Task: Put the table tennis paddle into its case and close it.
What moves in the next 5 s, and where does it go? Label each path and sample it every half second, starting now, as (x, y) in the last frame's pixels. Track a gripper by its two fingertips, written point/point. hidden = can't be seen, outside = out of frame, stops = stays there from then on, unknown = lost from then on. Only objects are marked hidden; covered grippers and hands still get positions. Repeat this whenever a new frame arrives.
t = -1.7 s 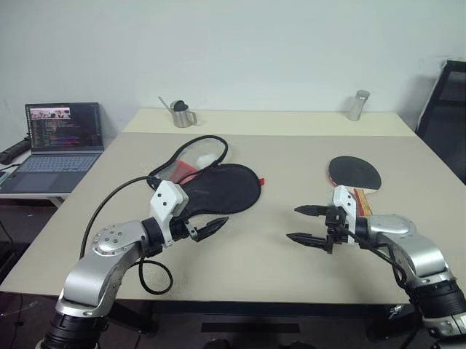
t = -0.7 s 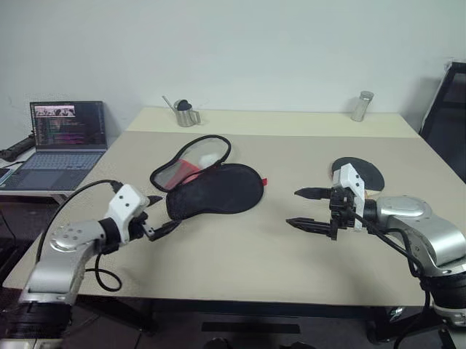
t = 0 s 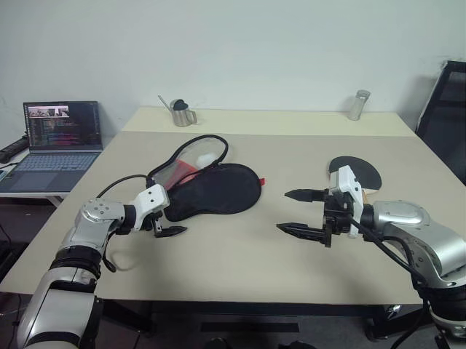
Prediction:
red and black paddle case: (206, 178) (216, 178) (226, 178) (238, 176) (245, 174) (250, 174) (251, 174) (250, 174) (251, 177) (255, 182) (259, 187)
white plush zipper charm: (206, 161) (209, 161) (213, 161) (219, 159) (219, 161) (218, 161) stops
left gripper: (171, 205)/(188, 228) (194, 208)/(205, 224) (216, 210)/(223, 219) (242, 207)/(246, 211) (257, 201)/(261, 206) (239, 183)/(249, 195) (199, 170)/(213, 188) (190, 170)/(204, 187) (195, 171)/(209, 189) (203, 176)/(216, 195) (211, 181)/(222, 201)
right gripper: (284, 194)/(276, 225) (287, 192)/(278, 223) (290, 191)/(279, 220) (293, 191)/(282, 219) (297, 188)/(283, 215) (301, 187)/(282, 205) (292, 186)/(274, 200) (273, 191)/(262, 204) (273, 197)/(268, 207) (288, 201)/(285, 208) (303, 204)/(302, 209)

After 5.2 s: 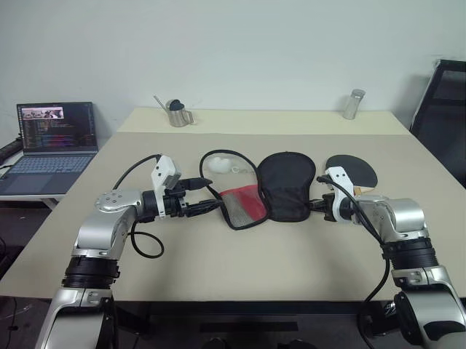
table tennis paddle: (352, 179) (352, 179) (352, 179) (352, 179) (349, 177) (336, 175) (312, 175) (289, 175) (284, 177) stops
left gripper: (213, 182)/(224, 202) (217, 178)/(228, 199) (221, 175)/(232, 196) (222, 176)/(234, 196) (221, 176)/(232, 196) (219, 177)/(231, 198) (218, 178)/(229, 198) (217, 179)/(227, 199) (212, 180)/(224, 201) (206, 183)/(218, 203) (203, 184)/(215, 203)
right gripper: (307, 203)/(306, 207) (330, 193)/(321, 199) (354, 183)/(337, 192) (360, 186)/(341, 193) (356, 190)/(345, 193) (342, 190)/(334, 193) (319, 190)/(311, 193) (296, 190)/(287, 193) (287, 184)/(275, 191) (282, 173)/(264, 185) (285, 168)/(265, 183)

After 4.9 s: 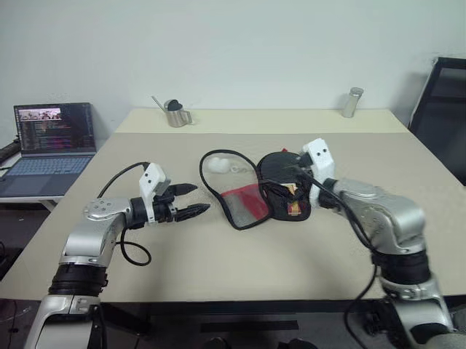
red and black paddle case: (258, 188) (269, 184) (279, 180) (288, 180) (287, 181) (285, 182) (281, 182) (276, 182) (261, 195) (252, 221) (253, 236)
table tennis paddle: (285, 178) (288, 178) (291, 177) (293, 177) (288, 176) (286, 175) (282, 175) (276, 175) (261, 187) (252, 210) (253, 224)
white plush zipper charm: (219, 165) hidden hidden (226, 159) hidden (224, 159) (218, 160) (213, 161) (213, 161) (218, 173) (219, 182)
left gripper: (198, 187)/(210, 206) (221, 173)/(233, 192) (245, 158)/(255, 179) (269, 157)/(279, 178) (256, 161)/(266, 182) (225, 159)/(236, 181) (214, 157)/(226, 179) (209, 164)/(220, 186) (202, 189)/(211, 212) (202, 207)/(208, 232) (207, 210)/(211, 236)
right gripper: (281, 168)/(261, 182) (301, 169)/(282, 186) (321, 169)/(303, 190) (338, 173)/(320, 196) (335, 175)/(315, 192) (317, 181)/(301, 189) (299, 186)/(290, 191) (286, 189)/(282, 193) (269, 202)/(266, 206) (261, 227)/(260, 231) (263, 243)/(262, 247)

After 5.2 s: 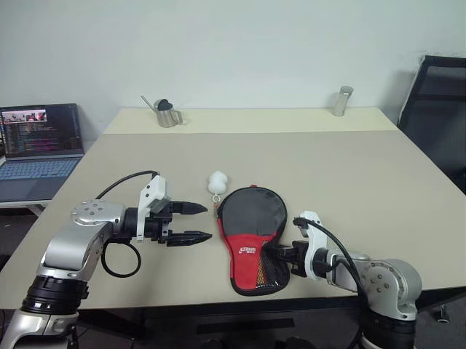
white plush zipper charm: (218, 182) (218, 182) (218, 182) (225, 182) (223, 182) (223, 182) (224, 181) (230, 176) (236, 171) (248, 172) hidden
left gripper: (208, 209)/(213, 236) (208, 209)/(213, 234) (196, 199)/(206, 221) (182, 184)/(200, 200) (214, 178)/(227, 190) (221, 182)/(231, 190) (223, 182)/(230, 188) (228, 177)/(235, 183) (233, 172)/(239, 179) (247, 171)/(250, 178) (258, 170)/(261, 177)
right gripper: (264, 246)/(263, 251) (264, 249)/(263, 253) (270, 204)/(256, 218) (254, 212)/(238, 234) (255, 215)/(238, 237) (256, 212)/(238, 233) (257, 209)/(238, 229) (257, 211)/(240, 230) (257, 214)/(242, 231) (258, 217)/(243, 234) (258, 220)/(244, 238)

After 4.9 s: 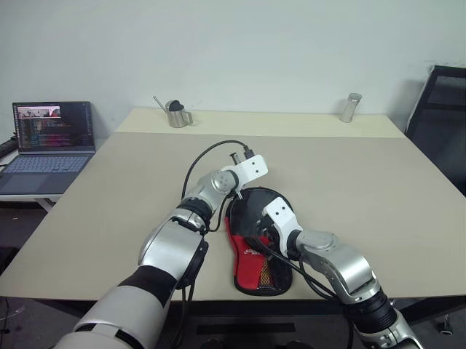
white plush zipper charm: hidden hidden hidden hidden (280, 185) (280, 185) (280, 185) (280, 185) (279, 184) (277, 184) (287, 178)
left gripper: (255, 170)/(258, 177) (272, 170)/(275, 177) (282, 181)/(283, 188) (277, 173)/(280, 194) (255, 166)/(261, 190) (252, 180)/(260, 206) (249, 194)/(258, 221) (246, 205)/(256, 233) (250, 207)/(259, 234) (253, 209)/(262, 236) (257, 209)/(265, 236)
right gripper: (258, 220)/(244, 238) (258, 220)/(244, 238) (258, 221)/(244, 238) (256, 221)/(242, 238) (251, 226)/(235, 247) (263, 204)/(247, 222) (276, 182)/(259, 196) (285, 168)/(268, 178) (280, 174)/(268, 182) (275, 180)/(269, 187) (284, 173)/(279, 178)

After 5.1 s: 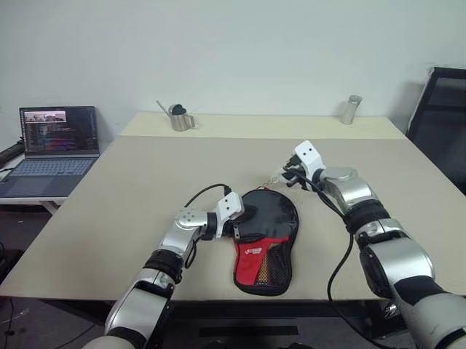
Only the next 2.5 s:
red and black paddle case: (264, 241) (268, 241) (270, 243) (270, 244) stops
white plush zipper charm: (290, 176) (321, 191) (324, 258) (323, 320) (318, 318) (282, 335)
right gripper: (286, 171)/(282, 176) (320, 186)/(316, 191) (324, 249)/(319, 258) (323, 305)/(318, 320) (317, 299)/(312, 322) (307, 232)/(301, 255)

